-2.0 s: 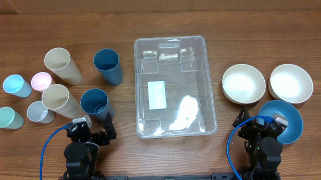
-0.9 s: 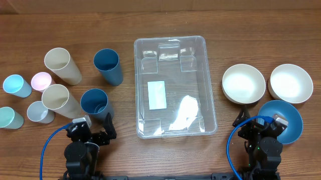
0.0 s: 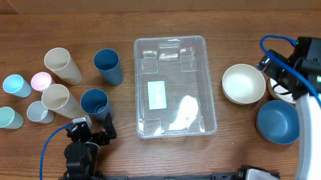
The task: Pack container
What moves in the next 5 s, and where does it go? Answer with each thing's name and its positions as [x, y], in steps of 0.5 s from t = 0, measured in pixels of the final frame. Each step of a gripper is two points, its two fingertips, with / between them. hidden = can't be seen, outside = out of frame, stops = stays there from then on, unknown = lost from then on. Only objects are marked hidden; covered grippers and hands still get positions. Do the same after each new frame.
cream bowl: [290, 84] [290, 84] [295, 81] [286, 29] [162, 57] [161, 71] stops
blue bowl: [279, 122] [279, 122] [279, 122] [279, 122] [279, 122] [279, 122] [279, 122] [282, 125] [284, 128] [285, 129] [282, 126]
right gripper: [260, 67]/[273, 83] [306, 82]/[311, 102] [302, 87]/[305, 99] [291, 52]/[296, 60] [177, 56]/[177, 66] [176, 65]/[177, 72] [259, 71]/[266, 89] [270, 97]/[275, 114] [280, 120]/[284, 137] [288, 115]/[290, 136] [285, 119]/[284, 137]

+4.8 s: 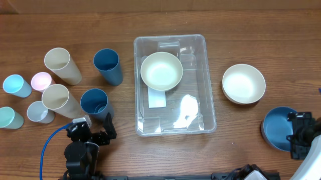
blue bowl: [284, 129] [280, 121] [279, 108] [278, 85] [206, 76] [162, 71] stops
cream bowl: [244, 84] [242, 82] [240, 80] [238, 78] [238, 78] [238, 78] [238, 78] [230, 62] [220, 42] [181, 55] [161, 71]
right gripper: [288, 117]/[287, 138] [281, 123]/[280, 136] [279, 123]/[279, 131] [282, 101]/[283, 109] [219, 81]/[220, 88] [202, 68]/[206, 76] [254, 65]/[265, 79] [254, 57]/[262, 71] [241, 48]/[243, 59] [198, 56]/[198, 64] [176, 58]/[176, 71]

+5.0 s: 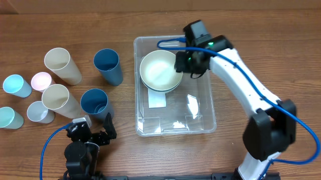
small light blue cup: [17, 86] [17, 86] [17, 86] [17, 86] [17, 86] [17, 86] [17, 86] [17, 86] [1, 57] [147, 22] [190, 71]
left gripper: [84, 117]/[109, 114] [85, 117]/[110, 114] [70, 111]/[101, 107] [42, 75]/[72, 81] [19, 39]/[36, 58] outside [2, 76]/[8, 81] [8, 82]/[13, 87] outside [132, 24]/[135, 29] [183, 67]/[187, 69]
right gripper: [176, 58]/[176, 71] [242, 48]/[249, 61] [282, 42]/[293, 55] stops

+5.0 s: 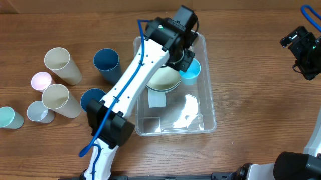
small light blue cup: [190, 71] [193, 77] [195, 83] stops
small pink cup: [44, 83] [44, 83] [44, 83] [44, 83] [44, 83] [44, 83] [37, 75] [70, 52] [157, 50] [194, 77] [195, 81]
left gripper: [183, 67]/[187, 69] [189, 74]/[193, 76] [191, 80]/[198, 82] [164, 67]/[173, 68] [35, 51]/[50, 65] [25, 70]/[35, 75] [31, 79]/[37, 74] [60, 55]/[65, 50] [148, 53]/[152, 51] [185, 74]/[190, 76] [154, 58]/[162, 60]

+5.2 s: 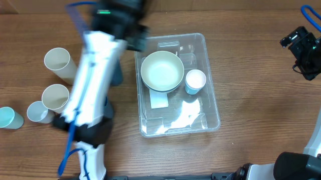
small mint green cup: [10, 118] [10, 118] [10, 118] [10, 118] [12, 119] [2, 103] [84, 90] [173, 79] [193, 78] [195, 79] [196, 79]
left gripper: [133, 48]/[143, 50] [2, 92]/[7, 96] outside [6, 126]/[11, 119] [8, 127]/[7, 118] outside outside [182, 78]/[187, 80] [128, 60]/[134, 71] [60, 38]/[68, 60] [34, 88]/[42, 90]

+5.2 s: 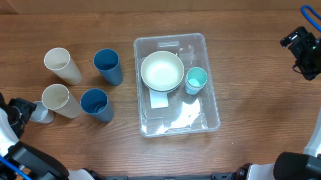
small pale grey cup: [40, 112] [42, 113] [34, 79] [90, 63] [194, 76] [197, 77] stops
tall cream cup: [63, 66] [63, 66] [63, 66] [63, 66] [63, 66] [63, 66] [63, 66] [63, 66] [89, 60] [116, 53] [137, 48]
left gripper: [28, 116]/[36, 106] [38, 121]/[42, 112] [31, 91]/[30, 84] [85, 75]/[84, 71] [184, 82]/[189, 80] [182, 77]/[193, 70] [115, 58]/[126, 56] [39, 53]/[48, 64] [68, 53]/[75, 58] [97, 53]/[103, 53] [120, 53]/[124, 48]

